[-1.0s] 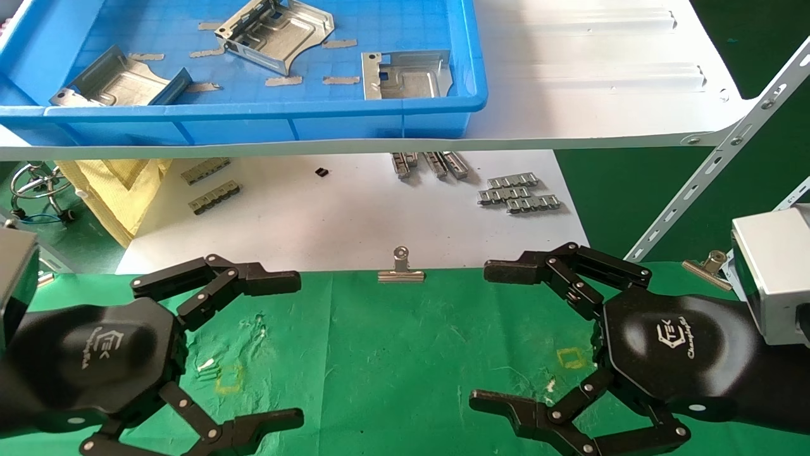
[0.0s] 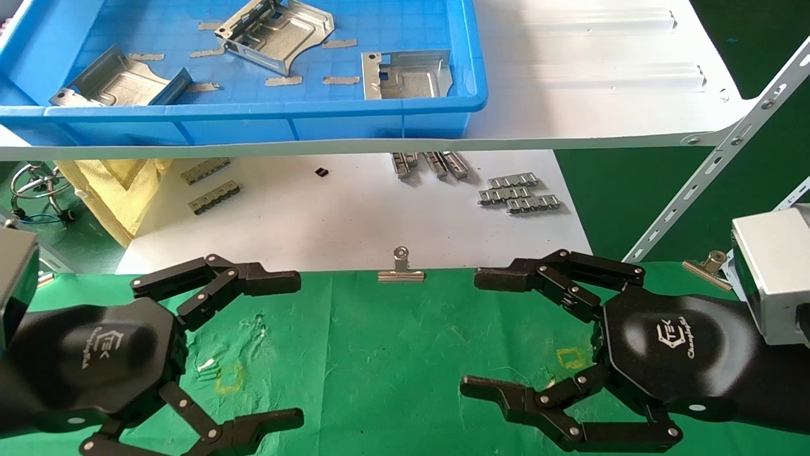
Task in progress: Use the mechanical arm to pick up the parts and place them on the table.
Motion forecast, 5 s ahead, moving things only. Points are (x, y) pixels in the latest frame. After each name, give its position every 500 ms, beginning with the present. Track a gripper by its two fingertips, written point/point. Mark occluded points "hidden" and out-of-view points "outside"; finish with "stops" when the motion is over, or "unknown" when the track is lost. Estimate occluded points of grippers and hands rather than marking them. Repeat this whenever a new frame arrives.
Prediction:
silver metal bracket: (276, 32) (276, 32) (276, 32) (276, 32) (276, 32) (276, 32) (277, 32) (282, 32) (270, 134) (257, 237) (244, 339)
left gripper: (299, 281)/(302, 417) (293, 233)/(298, 367) (287, 186)/(293, 318) (285, 128)/(291, 230) (283, 69)/(288, 132) (281, 9)/(286, 34) (278, 18)/(278, 23) (266, 9)/(267, 14) (264, 102)/(265, 109) (263, 195)/(264, 204) (262, 288)/(262, 299)
right gripper: (475, 279)/(461, 385) (467, 297)/(458, 360) (459, 314)/(455, 336) (457, 318)/(454, 331) (457, 318)/(454, 331) (457, 318)/(454, 331) (457, 318)/(454, 331) (457, 318)/(454, 331) (465, 303)/(459, 353) (474, 288)/(464, 374) (482, 272)/(468, 396)

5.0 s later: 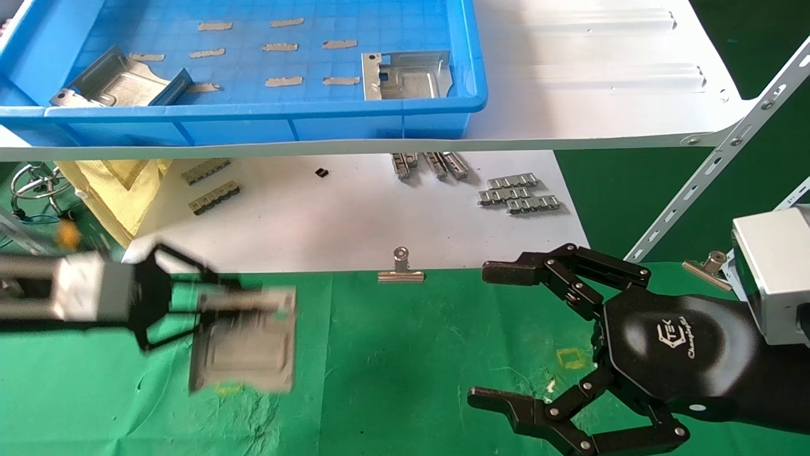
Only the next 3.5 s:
silver metal bracket: (244, 339) (230, 367) (231, 373) stops
left gripper: (262, 288)/(262, 299) (248, 322)/(247, 338) (247, 292)/(248, 322) (247, 268)/(255, 316) (247, 250)/(263, 315) (257, 250)/(273, 333) (274, 261)/(285, 364) (291, 273)/(297, 395)

